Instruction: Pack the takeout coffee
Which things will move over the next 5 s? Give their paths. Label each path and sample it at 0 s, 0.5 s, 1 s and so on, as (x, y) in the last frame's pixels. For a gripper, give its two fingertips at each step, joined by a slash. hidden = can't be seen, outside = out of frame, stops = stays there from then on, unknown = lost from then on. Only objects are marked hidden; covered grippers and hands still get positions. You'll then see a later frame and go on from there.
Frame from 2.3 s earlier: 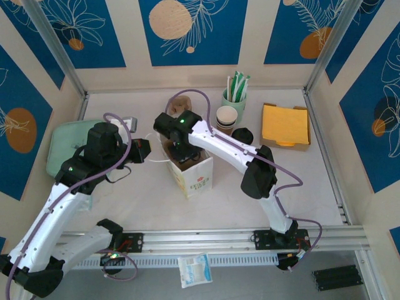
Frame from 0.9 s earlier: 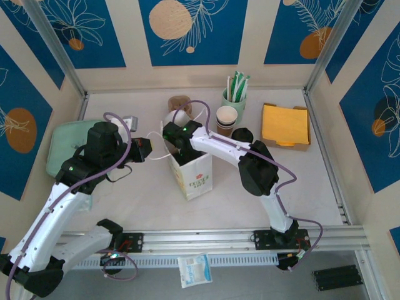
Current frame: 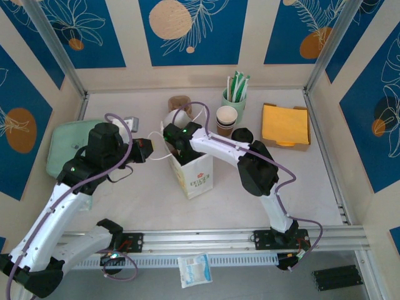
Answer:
robot's left gripper: (152, 143)/(153, 143) (152, 143)/(153, 143) (153, 144)/(153, 144) (153, 144)/(153, 144) (153, 143)/(153, 143) (152, 143)/(153, 143) (152, 142)/(153, 142) (150, 140)/(154, 140) (145, 137)/(156, 137) (140, 135)/(160, 134) (135, 128)/(157, 128)
robot's right gripper: (183, 173)/(195, 168) (179, 169)/(194, 163) (173, 159)/(189, 153) (171, 154)/(187, 148) (174, 155)/(188, 148) (178, 153)/(190, 146) (177, 155)/(189, 148) (178, 156)/(189, 149) (177, 152)/(189, 145) (192, 151)/(205, 143) (215, 184)/(227, 179)

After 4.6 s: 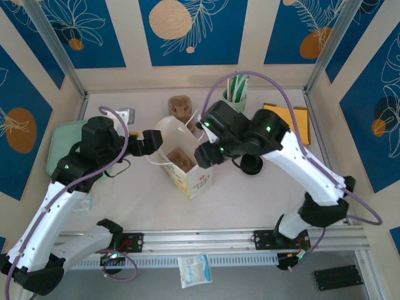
printed white paper bag: (184, 158) (184, 158) (175, 152) (166, 147) stops
brown pulp cup carrier: (181, 164) (181, 164) (174, 159) (165, 152) stops
robot's left gripper: (139, 134)/(160, 133) (135, 128)/(157, 128) (136, 128)/(158, 127) (135, 128)/(158, 127) (140, 126)/(162, 126) (156, 130)/(178, 133) stops
robot's right gripper: (201, 158)/(214, 151) (213, 189)/(225, 184) (194, 186)/(205, 183) (186, 178)/(197, 174) (224, 155)/(240, 155) (234, 131)/(253, 130) (235, 133)/(254, 132) stops

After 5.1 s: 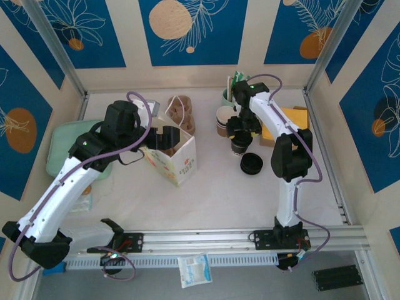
black lidded coffee cup: (241, 142) (241, 142) (240, 141) (239, 141) (237, 140) (231, 144) (227, 137) (228, 146) (228, 161) (227, 164) (225, 156)
robot's left gripper: (157, 130)/(179, 133) (157, 130)/(179, 133) (157, 130)/(179, 133) (155, 131)/(177, 134) (147, 130)/(170, 133) (138, 135)/(162, 138) (133, 137)/(158, 140) stops
robot's right gripper: (234, 138)/(252, 135) (235, 138)/(251, 136) (236, 139)/(250, 137) (235, 138)/(250, 136) (231, 138)/(247, 135) (226, 143)/(241, 139) (222, 136)/(238, 131) (223, 145)/(238, 140) (223, 161)/(236, 157) stops

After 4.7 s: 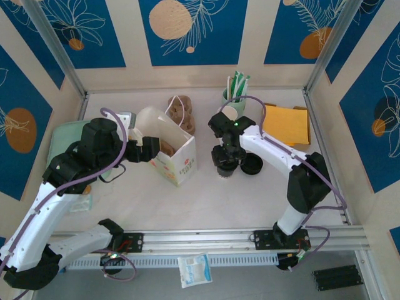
printed white paper bag: (167, 147) (167, 147) (167, 147) (166, 147) (166, 147) (166, 147) (166, 147) (168, 148) (172, 150) stops
brown pulp cup carrier: (165, 152) (165, 152) (165, 152) (165, 152) (165, 152) (165, 152) (165, 152) (166, 154) (171, 156) stops
black lidded coffee cup: (227, 164) (224, 150) (221, 136) (197, 127) (176, 121) (170, 129) (164, 137) (165, 144) (174, 153) (178, 153) (177, 156)
robot's left gripper: (132, 138)/(157, 141) (132, 138)/(157, 140) (130, 138)/(155, 141) (116, 141)/(143, 141) (118, 145)/(140, 145) (127, 144)/(138, 144) (134, 144)/(139, 145) (140, 144)/(141, 144) (147, 145)/(147, 145) (151, 144)/(151, 144) (151, 145)/(151, 145)
robot's right gripper: (221, 163)/(235, 158) (221, 162)/(235, 158) (217, 135)/(233, 132) (214, 111)/(231, 106) (175, 123)/(190, 116) (164, 129)/(179, 121) (159, 138)/(173, 129) (163, 146)/(176, 137) (174, 155)/(186, 145) (176, 152)/(188, 141) (173, 155)/(185, 145)

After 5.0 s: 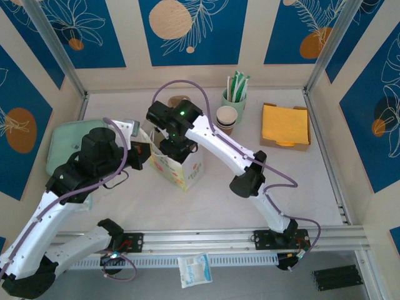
robot's right gripper: (173, 155)/(185, 145) (176, 158)/(187, 147) (179, 159)/(190, 148) (180, 161)/(190, 150) stops

